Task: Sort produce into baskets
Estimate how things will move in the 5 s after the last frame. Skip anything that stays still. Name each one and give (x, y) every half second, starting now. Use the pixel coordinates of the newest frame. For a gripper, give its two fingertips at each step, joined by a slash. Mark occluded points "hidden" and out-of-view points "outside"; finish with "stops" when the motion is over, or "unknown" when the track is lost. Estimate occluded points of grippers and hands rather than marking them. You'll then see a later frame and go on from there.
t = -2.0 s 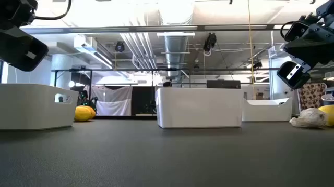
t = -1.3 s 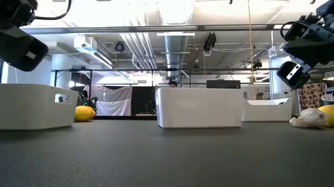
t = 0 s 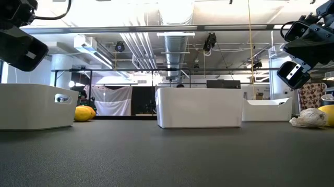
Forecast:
white garlic bulb: (310, 118) (310, 118) (310, 118) (310, 118) (310, 118) (310, 118) (310, 118) (310, 118) (295, 111) hidden hidden
right gripper: (283, 49)/(284, 47) (283, 50)/(284, 48) (282, 50)/(284, 48) (282, 50)/(283, 48) (282, 66)/(285, 66) (300, 92)/(303, 92) (307, 109)/(313, 107) (310, 118)/(325, 113) (294, 117)/(310, 106) (264, 116)/(279, 107) (233, 116)/(246, 110)

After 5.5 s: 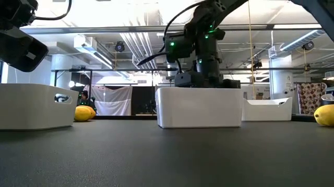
white garlic bulb: hidden hidden hidden hidden hidden hidden (274, 80) (207, 45) hidden hidden hidden
right gripper: (201, 115)/(213, 114) (256, 100)/(263, 98) (312, 85)/(314, 82) (333, 90)/(333, 86) (333, 107)/(333, 103) (324, 116)/(326, 111) (269, 84)/(280, 78) (201, 49)/(212, 52) (197, 84)/(208, 84) (218, 79)/(230, 77) (282, 63)/(292, 59)

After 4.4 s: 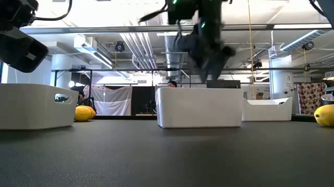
white garlic bulb: hidden hidden hidden hidden hidden hidden (263, 81) (220, 90) hidden hidden hidden
right gripper: (202, 83)/(214, 82) (282, 63)/(292, 59) outside outside outside outside (250, 73)/(256, 70) (210, 88)/(216, 86) outside outside outside

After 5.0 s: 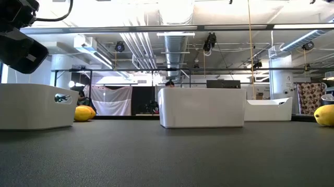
white garlic bulb: hidden hidden hidden hidden (329, 74) (227, 75) hidden hidden hidden hidden hidden
right gripper: outside outside outside outside (331, 70)/(333, 68) (224, 78)/(233, 75) (184, 91)/(195, 88) (181, 105)/(197, 104) (214, 88)/(225, 86) (240, 73)/(245, 71) outside

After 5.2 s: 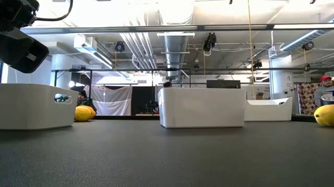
white garlic bulb: hidden hidden hidden hidden (174, 57) (186, 79) hidden hidden hidden hidden hidden
right gripper: outside outside outside outside (167, 56)/(179, 55) (183, 85)/(193, 82) (184, 96)/(196, 95) (167, 74)/(180, 76) (177, 41)/(189, 46) (249, 58)/(259, 60) (321, 75)/(329, 74)

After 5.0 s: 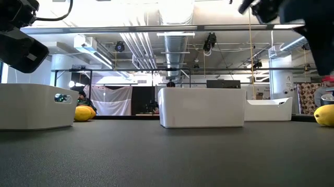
right gripper: (321, 75)/(329, 74) (304, 83)/(310, 82) (286, 90)/(291, 89) (276, 95)/(279, 94) outside outside outside outside outside outside (266, 48)/(284, 41)

